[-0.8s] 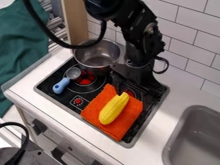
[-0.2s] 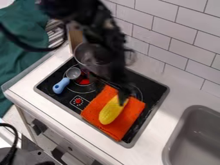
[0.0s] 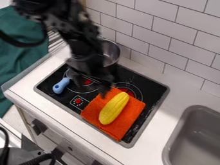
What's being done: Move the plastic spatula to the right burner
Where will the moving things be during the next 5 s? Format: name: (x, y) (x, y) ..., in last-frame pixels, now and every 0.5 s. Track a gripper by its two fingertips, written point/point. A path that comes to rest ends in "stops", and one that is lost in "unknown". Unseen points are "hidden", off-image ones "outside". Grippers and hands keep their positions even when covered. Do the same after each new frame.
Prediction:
blue-handled gray scoop: (67, 80) (67, 80) (67, 80) (66, 79) (66, 82) (71, 83) (98, 72) (126, 67) (137, 72) (137, 77) (136, 80)
black robot gripper: (79, 86)/(103, 97) (59, 86)/(80, 95) (53, 85)/(73, 92) (56, 82)/(70, 87) (60, 83)/(69, 86) (66, 83)/(75, 86) (93, 73)/(102, 76) (122, 68)/(131, 72) (133, 74)/(142, 78) (129, 77)/(145, 84) (123, 77)/(146, 87)

